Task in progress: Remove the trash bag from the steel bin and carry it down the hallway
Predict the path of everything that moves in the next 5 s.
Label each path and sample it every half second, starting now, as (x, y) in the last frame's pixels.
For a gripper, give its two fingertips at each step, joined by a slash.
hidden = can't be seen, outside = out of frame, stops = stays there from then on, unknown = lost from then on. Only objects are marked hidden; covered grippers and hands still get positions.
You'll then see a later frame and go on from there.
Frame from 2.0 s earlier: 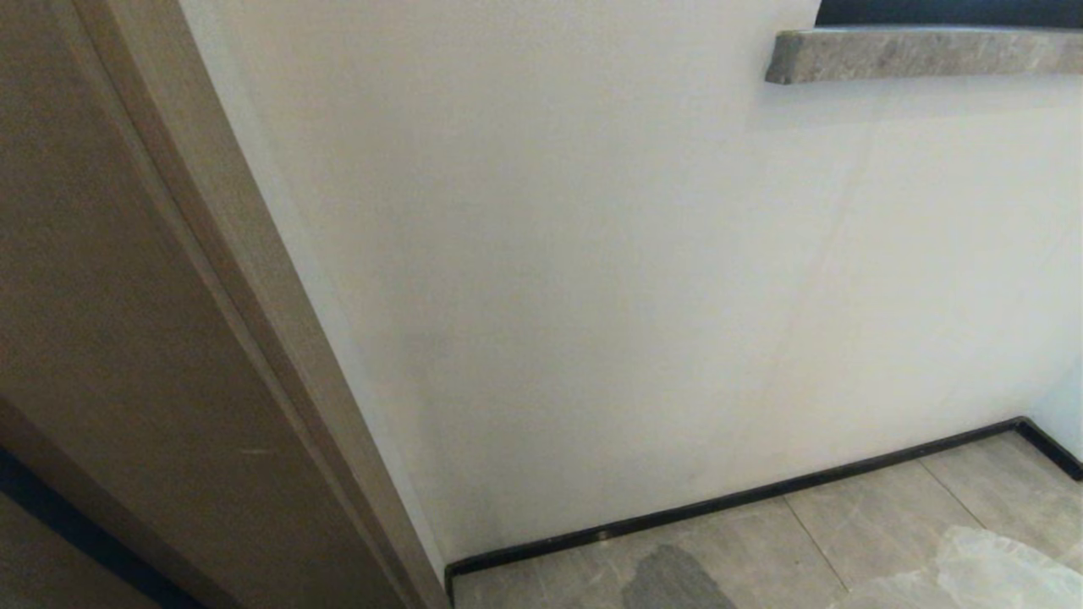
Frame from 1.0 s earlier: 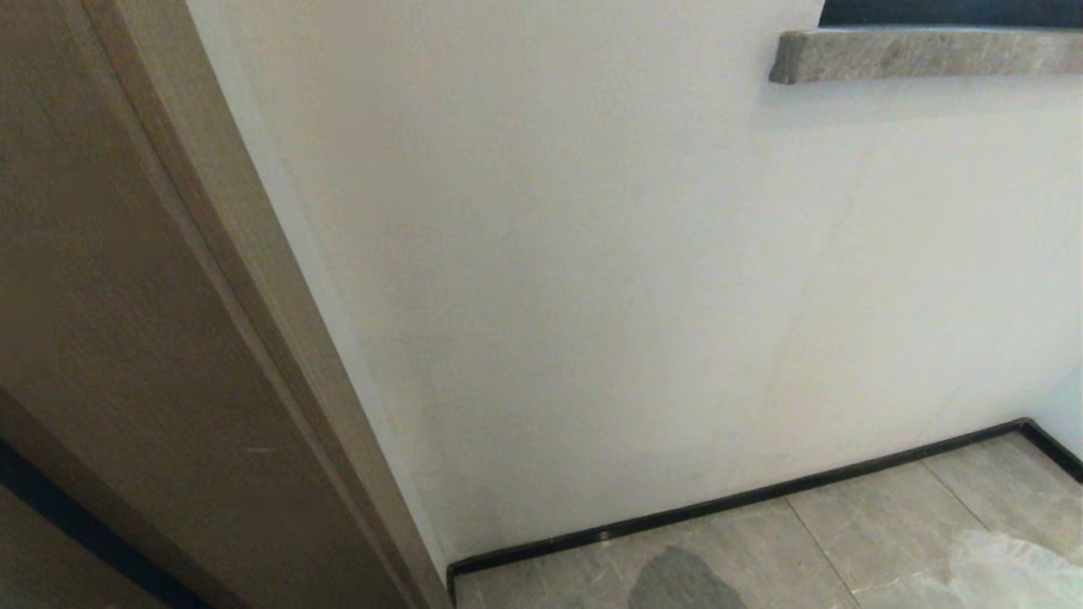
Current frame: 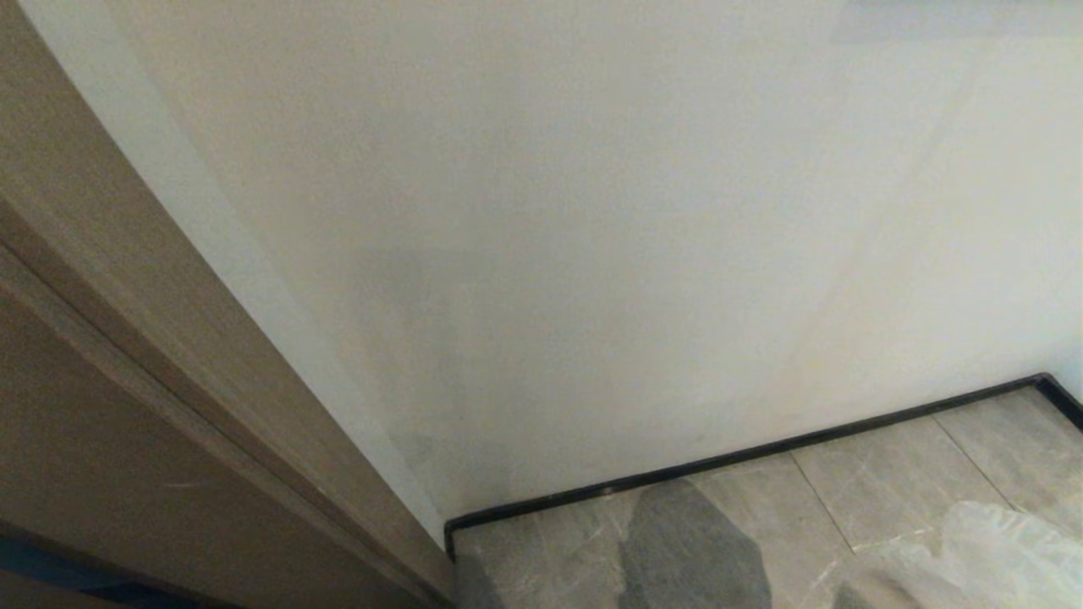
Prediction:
translucent plastic trash bag: (968, 580) (964, 573) (978, 573) (913, 534) (849, 495) (786, 484) (714, 494) (700, 515) stops
robot's right gripper: outside outside outside (1046, 482)/(1048, 481) (867, 402)/(869, 401) (799, 417)/(820, 407) (782, 433)/(827, 411) (824, 420)/(863, 404) (988, 437)/(990, 437) outside outside

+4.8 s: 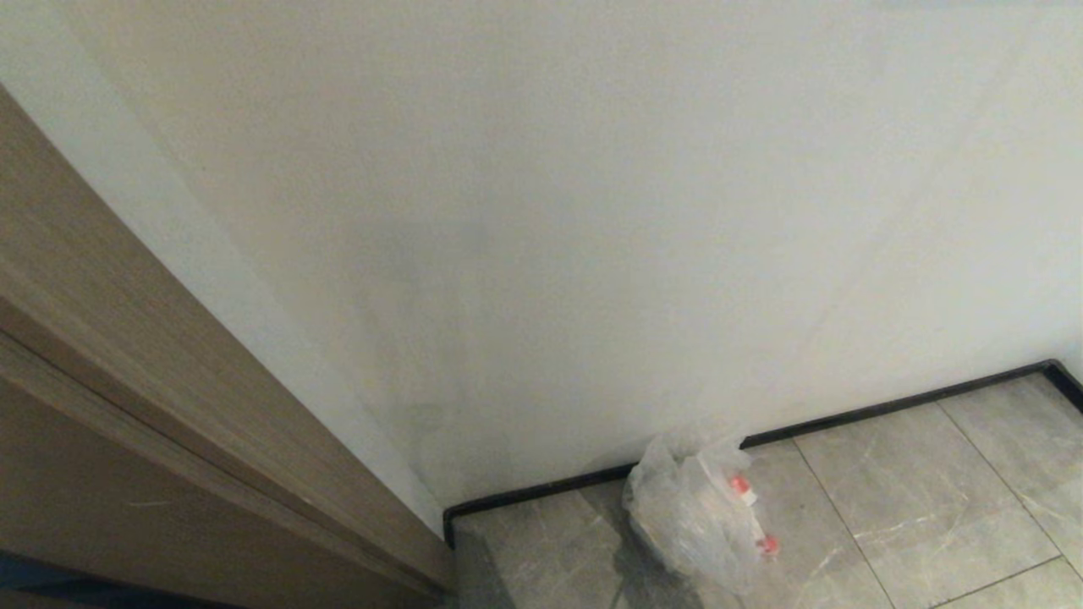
translucent plastic trash bag: (699, 516) (699, 516) (699, 516) (697, 517) (687, 524) (682, 528) (682, 528) (682, 530) (681, 541) (680, 552) (678, 561)

